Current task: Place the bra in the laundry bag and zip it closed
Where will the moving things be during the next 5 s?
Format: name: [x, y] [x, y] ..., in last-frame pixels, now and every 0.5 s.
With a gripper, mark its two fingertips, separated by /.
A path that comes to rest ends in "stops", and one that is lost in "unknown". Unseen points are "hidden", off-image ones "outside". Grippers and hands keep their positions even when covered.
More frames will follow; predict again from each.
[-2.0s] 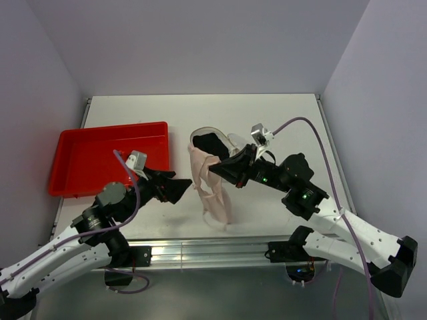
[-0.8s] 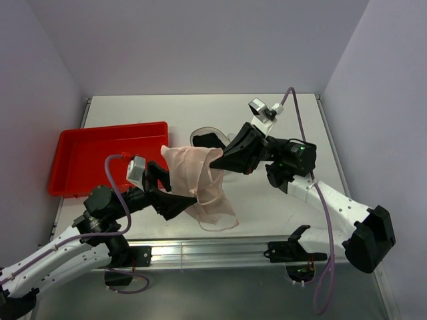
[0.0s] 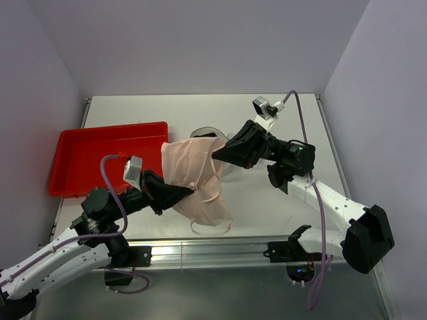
pink bra: [196, 179] [203, 193] [204, 201] [204, 208] [205, 209] [206, 204] [210, 171] [220, 129] [215, 122] [214, 122] [214, 126]
robot's left gripper: [193, 188]/[193, 188] [197, 188]/[197, 188] [204, 190]/[204, 190] [205, 194]/[205, 194] [205, 197]/[205, 197] [196, 177]/[204, 192] [173, 152]/[185, 155] [177, 148]/[191, 146] [188, 146]/[197, 145] [196, 148]/[196, 148] [196, 148]/[196, 148]
robot's right gripper: [212, 152]/[212, 152] [221, 152]/[227, 144] [210, 180]/[215, 161] [203, 203]/[206, 181] [203, 203]/[204, 189] [204, 197]/[204, 194] [216, 162]/[217, 161] [228, 122]/[229, 122] [222, 116]/[223, 116] [217, 120]/[218, 119] [223, 117]/[224, 117]

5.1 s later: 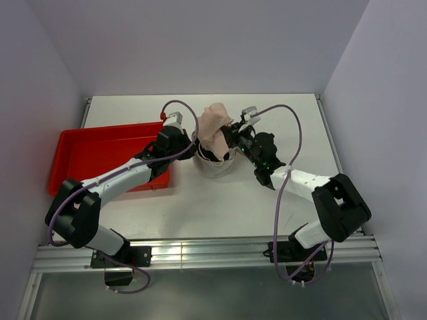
pink bra: [215, 129] [214, 142] [212, 153] [211, 154] [213, 160] [214, 164] [216, 165] [216, 164] [216, 162] stops
white mesh laundry bag: [218, 153] [218, 154] [219, 155] [218, 157] [217, 160] [214, 163] [218, 162] stops
robot's left gripper: [196, 148]/[196, 148] [196, 146]/[196, 146] [197, 146]/[197, 146] [200, 145]/[200, 145] [205, 151]/[205, 151] [207, 153]/[207, 153] [207, 164]/[207, 164] [208, 165]/[208, 165] [206, 163]/[206, 163] stops
robot's right gripper: [221, 125]/[222, 125] [219, 138]/[220, 137] [211, 147]/[212, 146] [218, 147]/[219, 146] [210, 156]/[211, 155] [211, 151]/[212, 151] [217, 151]/[218, 152] [216, 159]/[225, 160] [215, 156]/[234, 156] [246, 168]/[261, 177] [243, 163]/[254, 176]

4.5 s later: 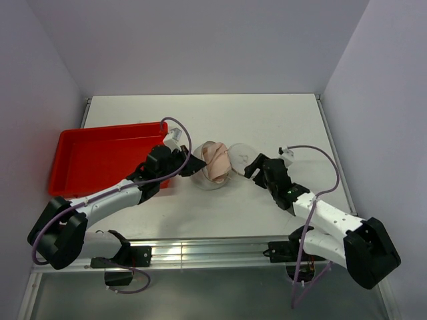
pink bra: [216, 161] [215, 161] [216, 159] [220, 153] [224, 151] [230, 156] [229, 160] [225, 163] [222, 164] hidden hidden
white mesh laundry bag: [220, 164] [220, 164] [222, 161] [226, 154] [229, 151] [232, 155] [230, 158] [225, 159] stops
robot's left gripper: [205, 163]/[205, 163] [205, 163]/[205, 163] [202, 163]/[202, 163] [202, 156]/[202, 156] [202, 155]/[202, 155] [212, 152]/[212, 152] [214, 152]/[214, 152] [210, 150]/[210, 150] [206, 149]/[206, 149] [203, 147]/[203, 147] [195, 135]/[208, 134]
robot's right gripper: [246, 168]/[261, 176] [243, 164]/[254, 177] [258, 151]/[258, 151] [260, 132]/[260, 132] [257, 135]/[257, 135] [267, 143]/[267, 143] [218, 156]/[232, 151] [242, 147]/[254, 147] [239, 154]/[250, 158] [245, 155]/[246, 156] [246, 156]/[246, 156]

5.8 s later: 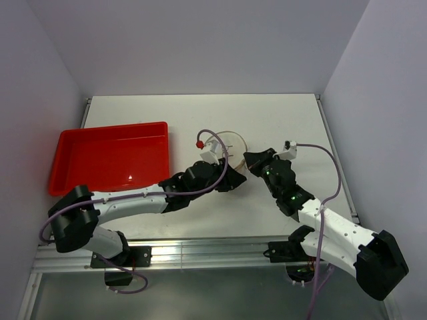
white mesh laundry bag: [226, 159] [231, 162] [233, 163] [233, 163] [233, 163] [222, 165] [217, 166] [222, 167] [222, 166] [221, 166] [216, 164]
robot's left gripper: [241, 178]/[245, 178] [245, 177]/[252, 175] [246, 172]/[250, 171] [246, 170]/[246, 170] [239, 175]/[239, 175] [215, 179]/[215, 179] [220, 180]/[220, 180] [232, 179]/[232, 179] [234, 180]/[234, 180] [231, 182]/[231, 182] [210, 180]/[210, 180]
robot's right gripper: [246, 153]/[246, 154] [247, 155]/[247, 156] [246, 156]/[246, 156] [246, 157]/[247, 157] [249, 155]/[250, 155] [242, 150]/[243, 150] [233, 137]/[248, 142] [240, 163]/[250, 166] [238, 166]/[245, 168] [246, 162]/[246, 162] [237, 148]/[237, 148]

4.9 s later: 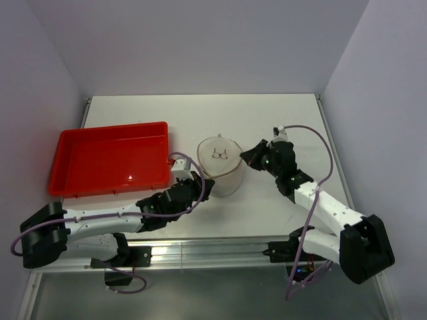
white mesh laundry bag: [221, 165] [215, 163] [216, 163] [217, 163] [217, 161] [207, 161] [210, 164] [209, 165] [214, 164] [206, 167] [207, 168]
robot's left gripper: [213, 181]/[213, 181] [215, 180]/[215, 180] [224, 179]/[224, 179] [226, 179]/[226, 179] [220, 182]/[220, 182] [209, 178]/[209, 178] [220, 178]/[220, 178] [223, 180]/[223, 180] [213, 180]/[213, 180] [212, 179]/[212, 179] [220, 179]/[220, 179]
robot's right gripper: [243, 154]/[243, 154] [230, 135]/[242, 139] [235, 162]/[246, 166] [233, 167]/[235, 168] [240, 156]/[240, 156] [226, 142]/[228, 143] [232, 160]/[242, 163] [229, 169]/[229, 169] [235, 152]/[235, 152] [224, 145]/[236, 148] [225, 164]/[232, 166]

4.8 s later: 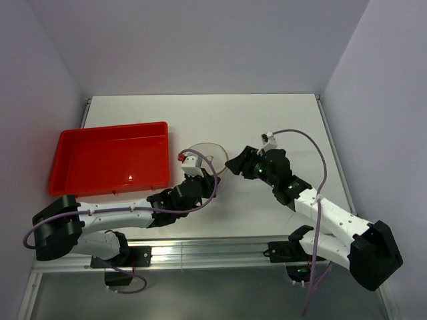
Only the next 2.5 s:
robot's left gripper: [219, 178]/[219, 178] [221, 180]/[221, 180] [215, 178]/[215, 178] [209, 177]/[212, 177] [191, 167]/[213, 167] [154, 167]/[177, 163]
robot's right gripper: [226, 162]/[236, 165] [227, 164]/[227, 164] [229, 152]/[229, 152] [225, 150]/[225, 150] [232, 136]/[249, 140] [261, 145]/[279, 149]

